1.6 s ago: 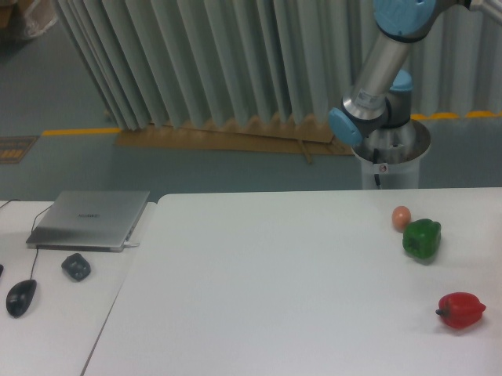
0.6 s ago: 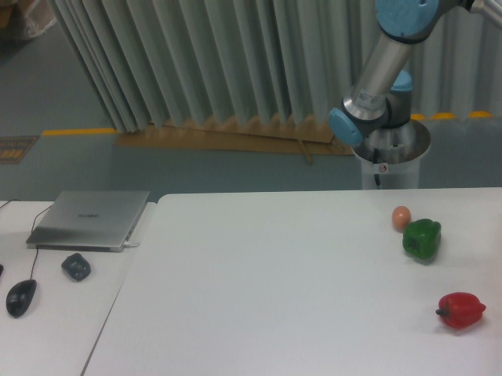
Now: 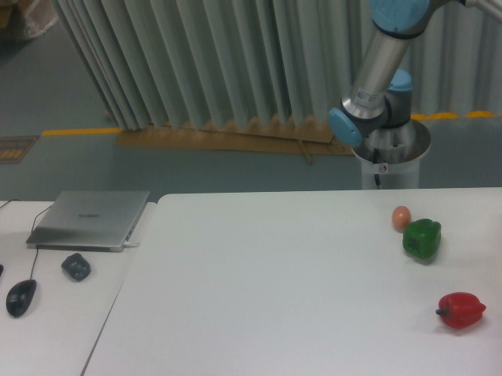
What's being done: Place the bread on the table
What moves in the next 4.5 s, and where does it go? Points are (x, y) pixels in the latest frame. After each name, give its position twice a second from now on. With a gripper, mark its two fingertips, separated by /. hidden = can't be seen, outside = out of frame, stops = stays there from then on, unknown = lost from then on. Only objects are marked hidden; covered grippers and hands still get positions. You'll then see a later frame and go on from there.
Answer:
pale yellow bread roll: hidden hidden hidden hidden hidden hidden (468, 250) (447, 255) (429, 262) (430, 286)
gripper: outside outside outside outside outside outside/(490, 252) (476, 257)/(458, 248) (455, 265)/(436, 258) (439, 264)/(419, 258) (452, 266)/(407, 251)

